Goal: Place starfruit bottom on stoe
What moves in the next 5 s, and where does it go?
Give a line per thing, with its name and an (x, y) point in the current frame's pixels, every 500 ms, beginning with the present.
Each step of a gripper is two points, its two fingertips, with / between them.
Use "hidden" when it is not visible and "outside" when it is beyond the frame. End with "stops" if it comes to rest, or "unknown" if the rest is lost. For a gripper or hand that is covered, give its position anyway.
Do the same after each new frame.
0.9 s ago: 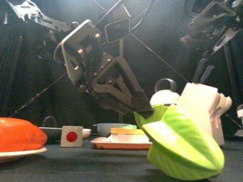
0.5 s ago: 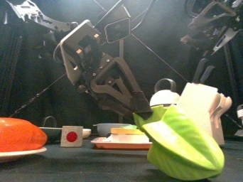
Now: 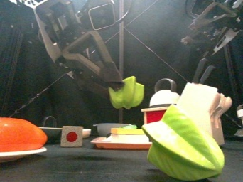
green starfruit half: (127, 93) (85, 75) (90, 62) (94, 62) (84, 79) (60, 94) (39, 104) (17, 113) (0, 122) (0, 123) (1, 123)
left gripper: (120, 88)/(113, 97) (78, 69)/(72, 79) (81, 57)/(76, 68) (84, 58)/(81, 66) (74, 74)/(77, 77) (50, 87)/(62, 88) (32, 96)/(40, 97) (14, 105)/(18, 105) (0, 113)/(0, 113) (0, 115)/(1, 114) (0, 115)/(3, 114)
right gripper: (189, 27)/(181, 41) (189, 28)/(181, 42) (189, 29)/(181, 43) (189, 30)/(181, 44) (189, 31)/(181, 45) (188, 33)/(181, 48) (188, 34)/(181, 48) (188, 35)/(181, 49) stops

